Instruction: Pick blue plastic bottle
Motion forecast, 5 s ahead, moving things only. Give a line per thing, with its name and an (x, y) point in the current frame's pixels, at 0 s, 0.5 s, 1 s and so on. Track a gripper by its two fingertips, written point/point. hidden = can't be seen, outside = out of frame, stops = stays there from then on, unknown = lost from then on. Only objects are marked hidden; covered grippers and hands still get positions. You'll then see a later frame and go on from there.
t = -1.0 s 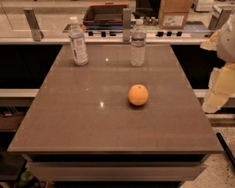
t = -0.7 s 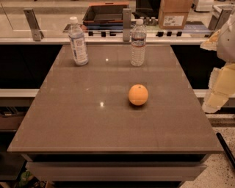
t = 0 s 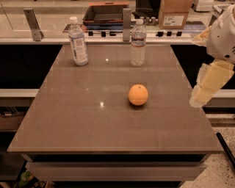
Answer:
robot gripper: (194, 104)/(192, 41) (173, 97)/(180, 39) (152, 88)/(170, 35) (134, 83)/(159, 37) (120, 79)/(151, 40) (115, 76)/(147, 42) (111, 73)/(142, 41) (104, 70)/(135, 40) (94, 67)/(124, 40) (82, 65)/(113, 39) (73, 62)/(105, 37)

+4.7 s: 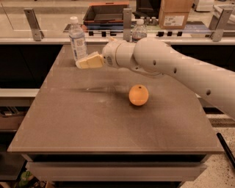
plastic bottle with blue and white label: (78, 43) (78, 43) (78, 43) (78, 43) (78, 43) (78, 43) (77, 43) (76, 43) (76, 40) (76, 35) (77, 26)
robot gripper: (77, 64)/(110, 38) (71, 61)/(103, 37) (69, 57)/(100, 35) (67, 54)/(96, 33) (64, 50)/(90, 32) (64, 46)/(82, 34) (66, 44)/(77, 37) (66, 44)/(75, 37) (65, 41)/(75, 35) (65, 36)/(75, 29) (66, 28)/(76, 19)

